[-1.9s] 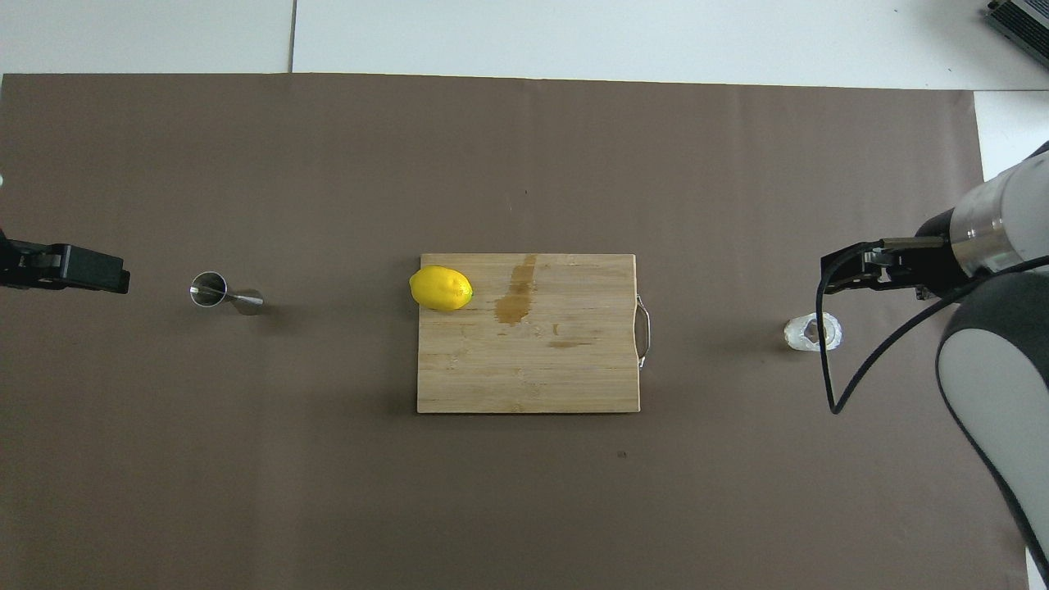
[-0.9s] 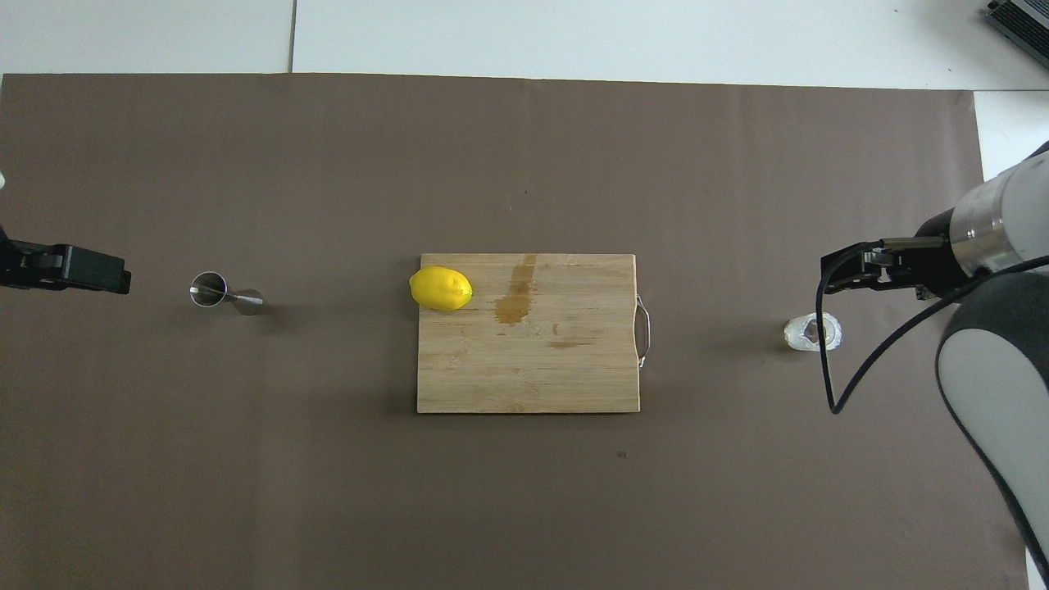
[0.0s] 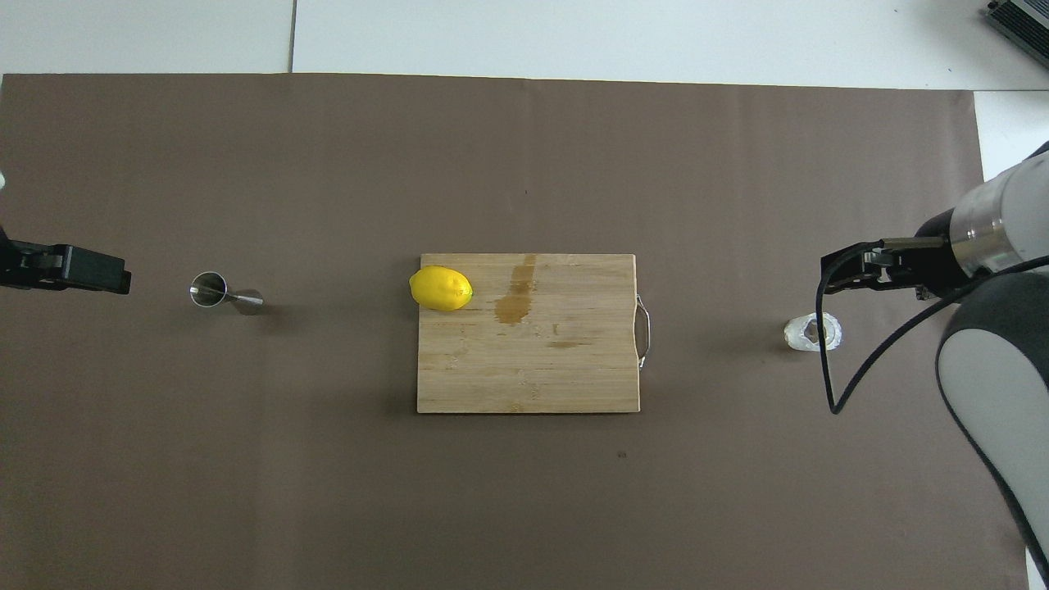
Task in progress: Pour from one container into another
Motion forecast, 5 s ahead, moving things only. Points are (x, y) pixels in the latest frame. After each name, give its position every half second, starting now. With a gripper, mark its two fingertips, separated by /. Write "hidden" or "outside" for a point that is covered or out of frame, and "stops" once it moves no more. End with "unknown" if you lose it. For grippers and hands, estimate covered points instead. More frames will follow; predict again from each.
robot's left gripper: (118, 280)/(24, 277) (79, 268)/outside (138, 266)/(72, 286) (168, 266)/(125, 312) (164, 277)/(139, 341) (184, 273)/(174, 337) (188, 255)/(186, 317) (204, 255)/(200, 318) (209, 266)/(203, 329) (214, 273)/(207, 336) (215, 273)/(210, 335)

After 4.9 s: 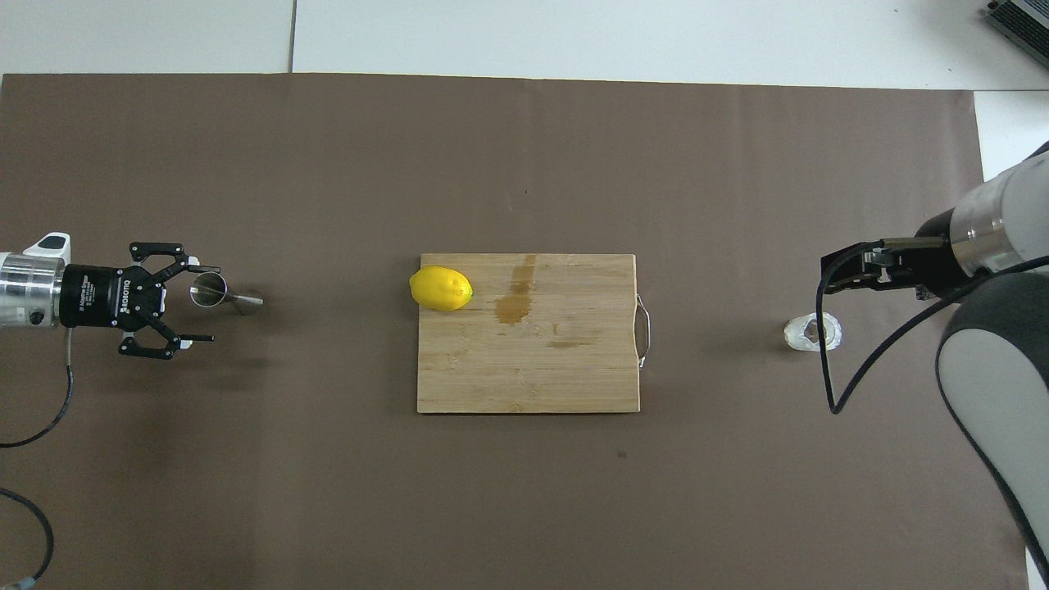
steel jigger: (225, 295) (225, 297) (225, 298) (225, 298) (225, 298) (225, 297) (225, 295) (225, 295) (227, 294) (240, 285) (281, 273)
robot's left gripper: (215, 273)/(209, 335) (219, 276)/(214, 333) (223, 277)/(219, 329) (224, 279)/(221, 326) (225, 280)/(222, 323) (223, 278)/(221, 322) (213, 269)/(211, 326) (217, 274)/(216, 316) (219, 278)/(218, 310) (235, 261)/(234, 295) (338, 252)/(332, 291)
robot's right gripper: (915, 289)/(829, 284) (917, 289)/(831, 283) (937, 289)/(850, 280) stops

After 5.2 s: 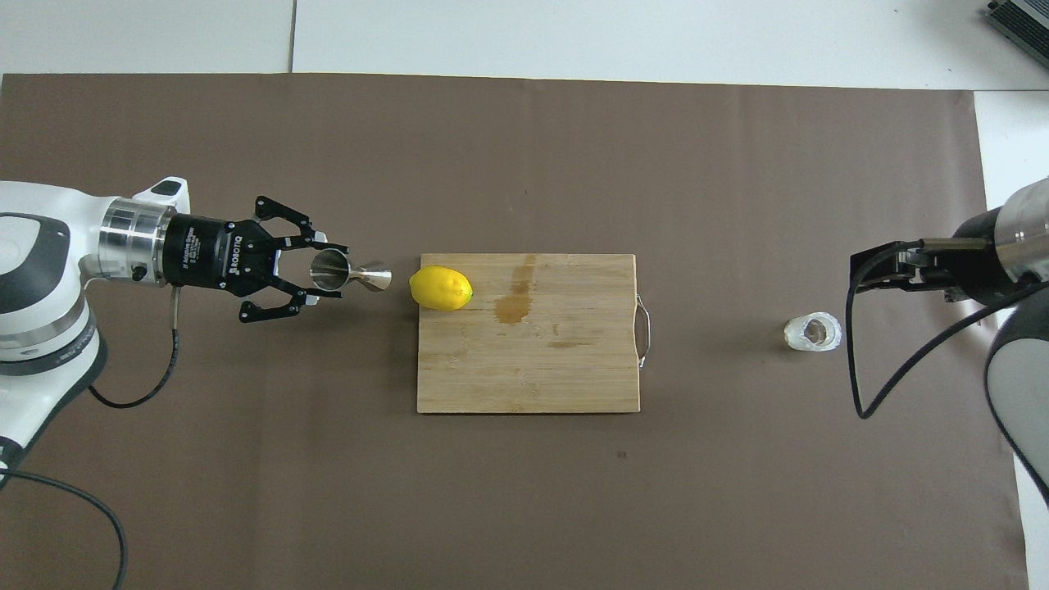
steel jigger: (346, 272) (462, 277) (560, 314) (570, 328) stops
robot's left gripper: (389, 252)/(382, 292) (521, 271)/(518, 309) (564, 295)/(566, 330) (573, 308)/(575, 342) (575, 310)/(577, 344) (562, 285)/(566, 349) (514, 250)/(507, 318) (440, 233)/(418, 296) (382, 237)/(335, 279) (319, 219)/(251, 246) (229, 220)/(152, 238)
robot's right gripper: (947, 291)/(859, 282) (954, 291)/(865, 281) (964, 291)/(875, 280) (961, 291)/(873, 280) (961, 291)/(873, 280) (968, 291)/(880, 279) (966, 289)/(878, 283) (942, 274)/(871, 307) (897, 270)/(867, 330) (861, 284)/(855, 345) (835, 301)/(834, 360)

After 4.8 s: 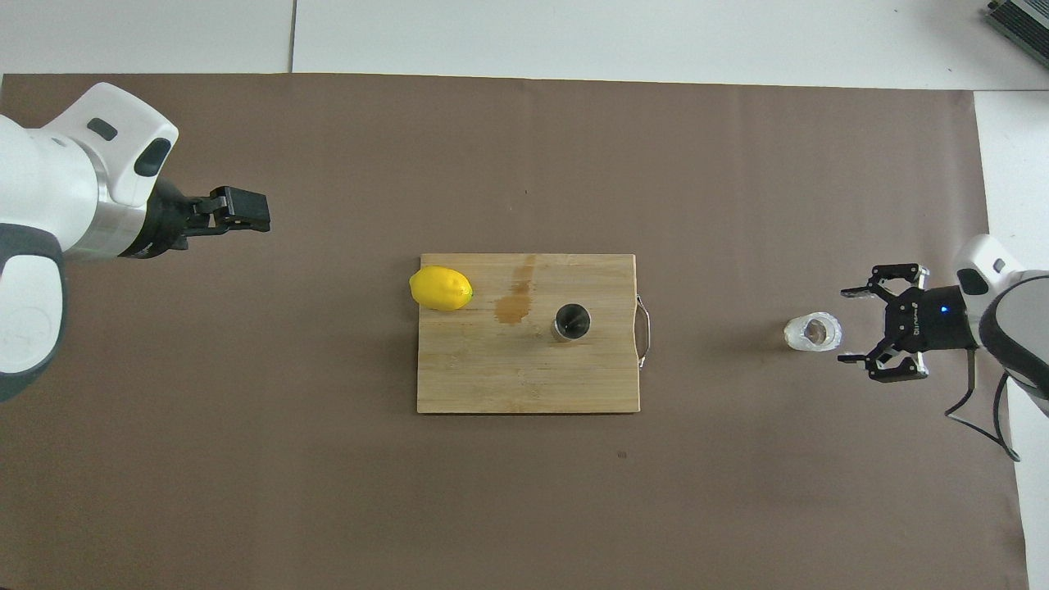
small clear glass: (813, 333) (813, 333) (813, 333) (813, 333) (811, 330) (808, 328) (772, 302) (733, 292) (696, 285) (647, 291) (610, 301)
robot's left gripper: (261, 220)/(185, 238) (197, 222)/(118, 232) (164, 227)/(84, 232) (166, 250)/(85, 253) (139, 287)/(51, 289) (140, 285)/(51, 284) (146, 284)/(57, 285) (148, 282)/(60, 284) (137, 277)/(49, 282) stops
robot's right gripper: (842, 297)/(839, 357) (824, 305)/(823, 362) (806, 310)/(806, 366) (804, 313)/(805, 367) (797, 323)/(797, 352) (794, 310)/(792, 340) (759, 288)/(757, 320) (714, 277)/(711, 310) (670, 273)/(664, 307) (639, 279)/(632, 314) (616, 285)/(612, 321)

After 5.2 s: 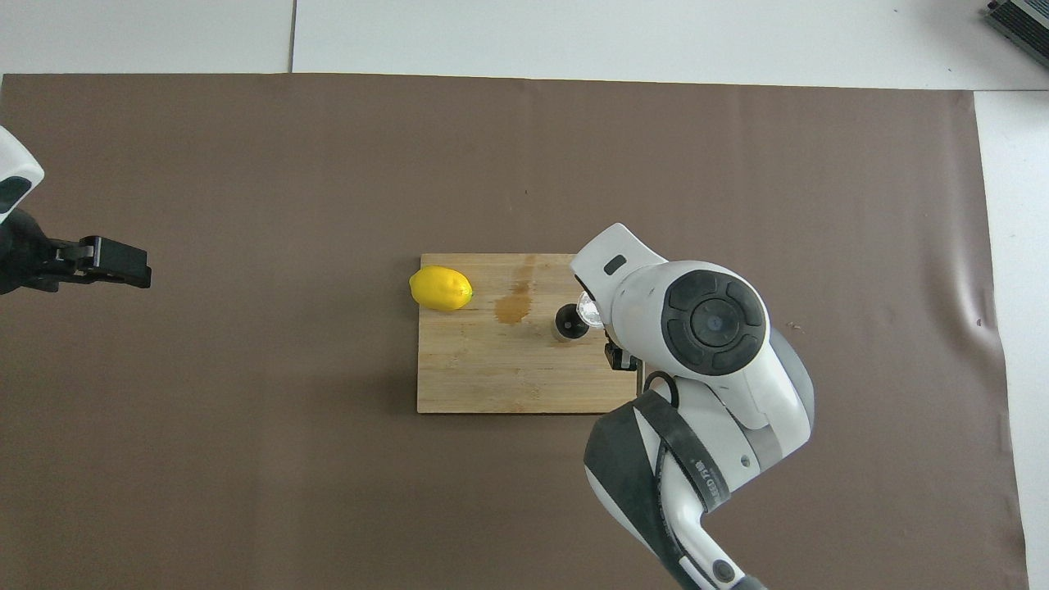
small clear glass: (598, 306) hidden (616, 294) (614, 289) (618, 291) (615, 296) (617, 300) (620, 303) hidden hidden (654, 300)
robot's left gripper: (140, 277)/(52, 281) (143, 273)/(55, 277) (156, 271)/(67, 272) (156, 271)/(67, 272) (172, 275)/(83, 274) (169, 275)/(81, 274) (163, 277)/(74, 276) stops
robot's right gripper: (610, 287)/(609, 323) (609, 282)/(613, 317) (607, 275)/(616, 309) (609, 269)/(622, 302) (609, 271)/(625, 303) (606, 278)/(620, 310) (602, 286)/(614, 320) (611, 284)/(620, 319) (614, 286)/(619, 321) (624, 285)/(625, 321) (661, 277)/(660, 313)

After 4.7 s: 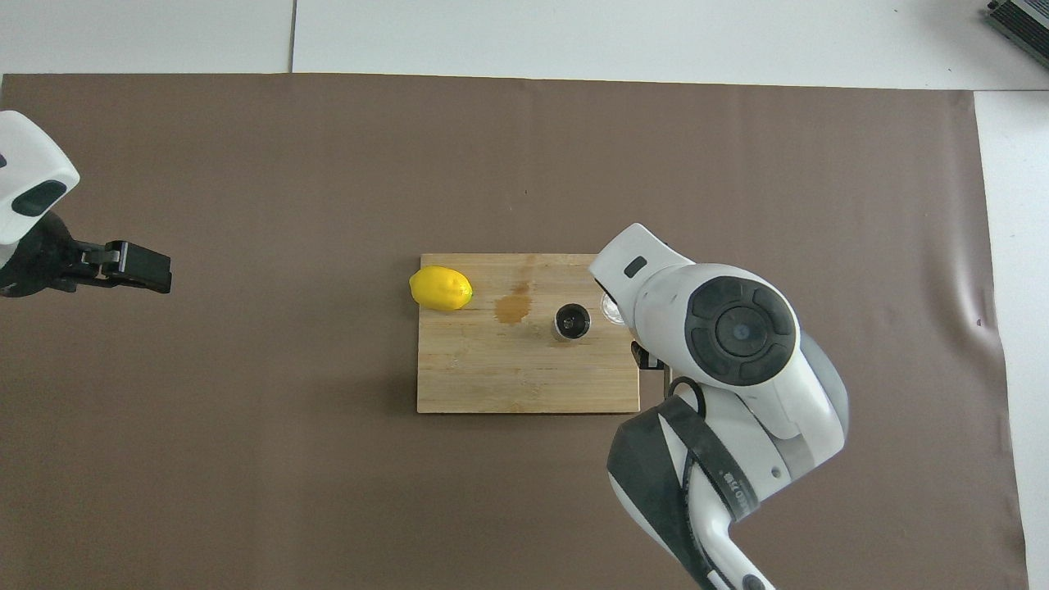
small clear glass: (623, 303) (680, 297) (726, 304) (758, 318) (772, 324) stops
robot's right gripper: (636, 282)/(635, 318) (683, 277)/(681, 312) (716, 289)/(715, 322) (751, 305)/(751, 336) (763, 313)/(764, 343) (763, 312)/(764, 342) (762, 313)/(763, 343) (768, 300)/(769, 356) (770, 300)/(771, 358) (815, 288)/(804, 351) (892, 243)/(841, 298)

